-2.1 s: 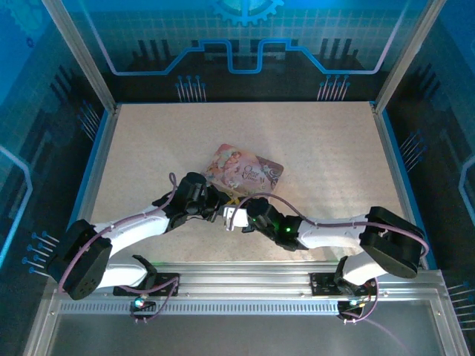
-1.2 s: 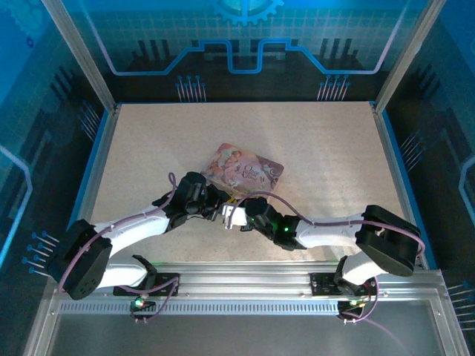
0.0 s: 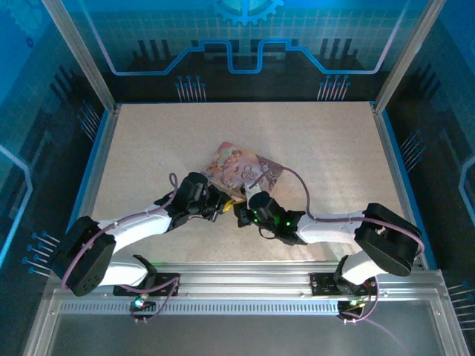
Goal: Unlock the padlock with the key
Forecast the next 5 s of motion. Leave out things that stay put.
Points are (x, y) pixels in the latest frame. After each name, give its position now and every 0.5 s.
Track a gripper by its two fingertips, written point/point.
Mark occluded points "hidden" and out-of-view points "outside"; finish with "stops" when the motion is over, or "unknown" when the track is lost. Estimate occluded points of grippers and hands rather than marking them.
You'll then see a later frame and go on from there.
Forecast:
small metal key: hidden hidden hidden hidden (244, 212) (241, 211) (237, 207) (233, 204) (235, 204) stops
robot's left gripper: (231, 202)/(232, 201) (231, 202)/(231, 202) (231, 206)/(234, 200) (221, 209)/(228, 198) (212, 207)/(222, 195) (200, 199)/(213, 185) (192, 174)/(209, 164) (204, 174)/(216, 169) (204, 184)/(214, 179) (203, 191)/(213, 186) (203, 191)/(212, 186)
robot's right gripper: (235, 204)/(236, 204) (235, 205)/(235, 205) (237, 206)/(237, 206) (242, 210)/(242, 211) (245, 211)/(245, 211) (249, 213)/(255, 215) (250, 204)/(262, 205) (253, 198)/(265, 198) (257, 192)/(269, 191) (257, 193)/(268, 191) (247, 202)/(255, 199)

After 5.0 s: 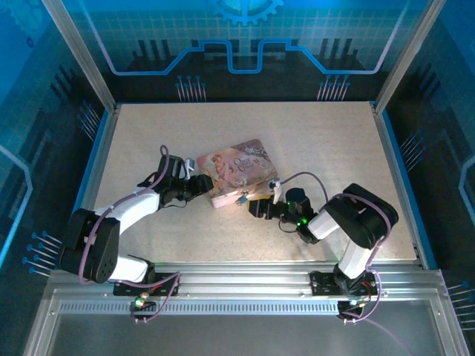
small blue padlock: (243, 198) (242, 199) (240, 198) (240, 198) (240, 199) (242, 199) (245, 198) (247, 197) (248, 196) (250, 193) (252, 190)
small metal key: (238, 203) (238, 203) (237, 202) (237, 203) (237, 203) (238, 204) (241, 205) (243, 204) (244, 201) (246, 199) (248, 195)
robot's right gripper: (247, 202)/(256, 199) (242, 197)/(249, 195) (240, 196)/(246, 193) (241, 195)/(245, 194) (244, 195)/(245, 195) (245, 195)/(245, 195) (249, 195)/(249, 195) (251, 193)/(251, 193) (251, 192)/(252, 192) (253, 190)/(253, 190) (256, 186)/(256, 187)

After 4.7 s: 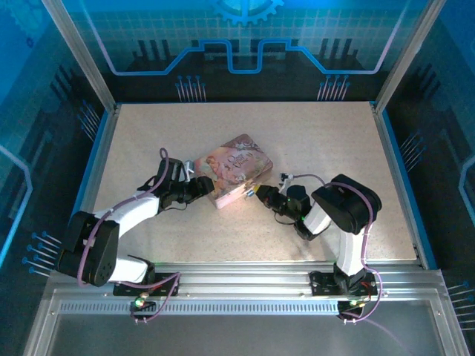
small blue padlock: (251, 192) (253, 188) (263, 188) (275, 203) (276, 218) (276, 226) stops
small metal key: (246, 197) (249, 194) (259, 194) (275, 211) (277, 225) (277, 233) stops
robot's left gripper: (203, 193)/(213, 187) (200, 195)/(212, 189) (185, 187)/(201, 181) (171, 188)/(192, 181) (170, 190)/(191, 183) (169, 190)/(191, 183) (169, 190)/(191, 183) (167, 186)/(188, 179) (150, 177)/(175, 170) (149, 176)/(176, 172) (151, 173)/(177, 170)
robot's right gripper: (255, 188)/(255, 188) (258, 185)/(258, 185) (266, 183)/(266, 183) (277, 198)/(277, 198) (278, 215)/(278, 215) (273, 220)/(274, 220) (271, 219)/(274, 218) (282, 200)/(290, 198) (312, 179)/(334, 179) (314, 177)/(339, 176) (309, 170)/(334, 167)

